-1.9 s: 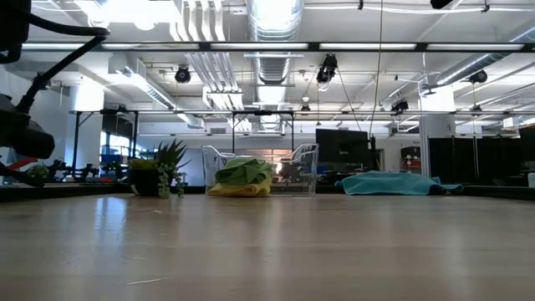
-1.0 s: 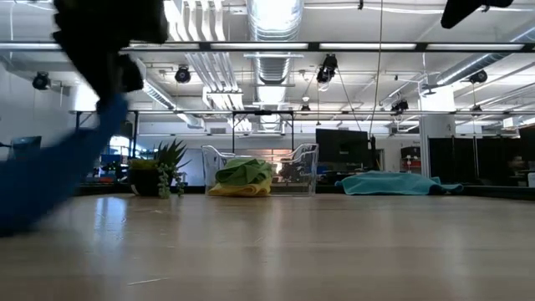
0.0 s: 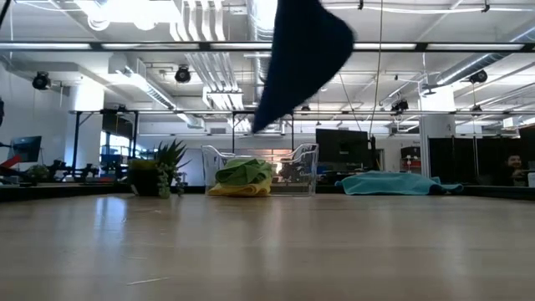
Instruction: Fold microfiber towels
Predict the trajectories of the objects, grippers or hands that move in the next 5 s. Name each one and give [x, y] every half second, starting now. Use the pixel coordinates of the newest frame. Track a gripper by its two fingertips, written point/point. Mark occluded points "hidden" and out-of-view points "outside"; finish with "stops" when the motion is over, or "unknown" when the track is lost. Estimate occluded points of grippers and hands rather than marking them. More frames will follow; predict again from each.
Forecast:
dark blue microfiber towel: [301, 48] [316, 44] [299, 37] [341, 25] [304, 17] [290, 11] [283, 5] [294, 7] [293, 8] [318, 57] [314, 104]
robot's left gripper: outside outside outside outside outside outside outside outside outside outside [232, 17]/[232, 17]
robot's right gripper: outside outside outside outside outside outside outside outside outside outside [390, 21]/[390, 21]

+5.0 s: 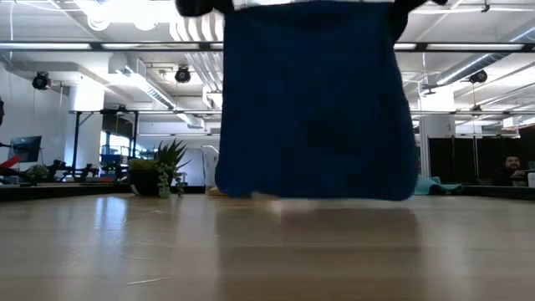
dark blue microfiber towel: [314, 104] [310, 101] [320, 125] [333, 155] [347, 186] [345, 195] [343, 204] stops
robot's left gripper: [232, 17]/[232, 17] [230, 45]/[230, 45] [200, 115]/[200, 115] [192, 128]/[192, 128] [217, 146]/[217, 146] [222, 161]/[222, 161] [209, 170]/[217, 168] [197, 172]/[201, 159] [204, 213]/[215, 204] [216, 207]/[226, 200] [216, 239]/[225, 231]
robot's right gripper: [390, 21]/[390, 21] [377, 32]/[377, 32] [437, 83]/[437, 83] [504, 119]/[503, 119] [446, 156]/[446, 156] [418, 165]/[418, 165] [405, 160]/[410, 161] [384, 93]/[384, 113] [338, 102]/[344, 120] [333, 94]/[341, 113] [330, 89]/[339, 109]

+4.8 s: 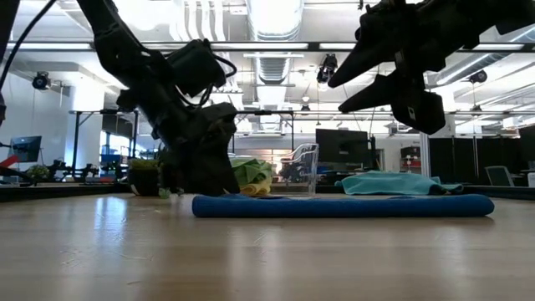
dark blue microfiber towel: [343, 206] [340, 206] [338, 203] [333, 188] [328, 173] [346, 187] [358, 193] stops
robot's left gripper: [218, 224]/[227, 217] [214, 234]/[219, 227] [214, 225]/[214, 225] [237, 162]/[237, 162] [303, 93]/[303, 93] [355, 157]/[355, 157] [362, 161]/[362, 161] [351, 164]/[364, 143] [287, 149]/[302, 124] [184, 123]/[191, 92] [156, 130]/[162, 100]
robot's right gripper: [331, 90]/[339, 110] [330, 90]/[339, 110] [335, 181]/[344, 192] [321, 206]/[330, 207] [387, 114]/[392, 119] [449, 82]/[452, 94] [463, 97]/[465, 110] [465, 95]/[467, 108] [389, 52]/[386, 67] [316, 130]/[310, 134] [298, 178]/[290, 179]

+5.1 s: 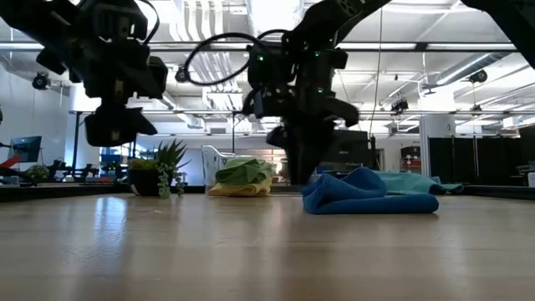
dark blue microfiber towel: [359, 196] [359, 196] [369, 195] [378, 194] [382, 195] [383, 196] [384, 198] [367, 196] [356, 196] stops
robot's left gripper: [152, 133]/[158, 103] [147, 137]/[152, 106] [155, 132]/[160, 101] [171, 129]/[175, 97] [214, 112]/[218, 77] [294, 169]/[307, 154] [310, 199]/[322, 191] [305, 180]/[306, 179] [292, 164]/[293, 163] [251, 197]/[252, 197] [268, 171]/[267, 170]
robot's right gripper: [301, 182]/[294, 183] [306, 172]/[306, 172] [344, 152]/[344, 152] [411, 160]/[411, 160] [430, 133]/[425, 138] [434, 82]/[436, 99] [436, 72]/[437, 89] [415, 121]/[415, 130] [378, 207]/[380, 209] [389, 167]/[391, 172] [405, 151]/[396, 154]

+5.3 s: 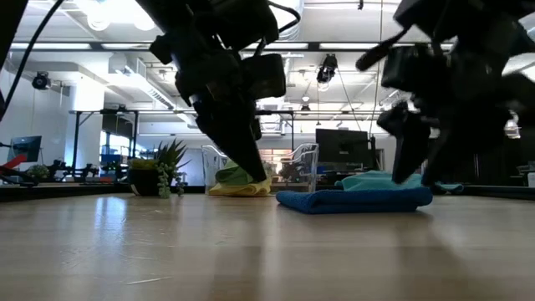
dark blue microfiber towel: [354, 200] [354, 201] [391, 201] [420, 197] [418, 181] [412, 168] [413, 172] [417, 186] [408, 186] [397, 190] [399, 191]
robot's left gripper: [259, 177]/[259, 176] [259, 175]/[259, 174] [263, 160]/[263, 159] [287, 105]/[286, 103] [341, 145]/[341, 145] [324, 181]/[324, 181] [307, 197]/[307, 197] [274, 187]/[274, 187] [293, 172]/[293, 172] [326, 150]/[326, 150] [337, 148]/[340, 134]
robot's right gripper: [422, 185]/[396, 183] [413, 230]/[394, 222] [461, 232]/[460, 232] [487, 184]/[486, 185] [476, 164]/[476, 164] [454, 120]/[453, 121] [454, 135]/[453, 136] [458, 175]/[458, 176] [435, 175]/[435, 175] [422, 187]/[422, 187] [429, 191]/[429, 191]

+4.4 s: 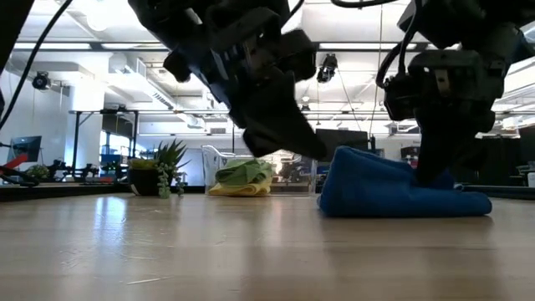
dark blue microfiber towel: [396, 190] [399, 191] [401, 191] [401, 189] [392, 166] [397, 177] [395, 185] [418, 181] [411, 181] [393, 191] [386, 185]
robot's left gripper: [321, 154]/[321, 154] [335, 150]/[336, 138] [339, 173]/[351, 157] [337, 171]/[344, 167] [325, 118]/[325, 118] [319, 147]/[319, 147] [326, 151]/[326, 151] [359, 143]/[359, 143] [346, 156]/[346, 156] [307, 191]/[307, 191] [310, 157]/[310, 157]
robot's right gripper: [421, 186]/[421, 186] [429, 190]/[429, 191] [426, 190]/[426, 190] [425, 184]/[425, 184] [436, 128]/[436, 128] [439, 155]/[439, 155] [436, 182]/[437, 182] [451, 177]/[451, 178] [438, 150]/[439, 151] [427, 91]/[430, 109] [424, 193]/[428, 198]

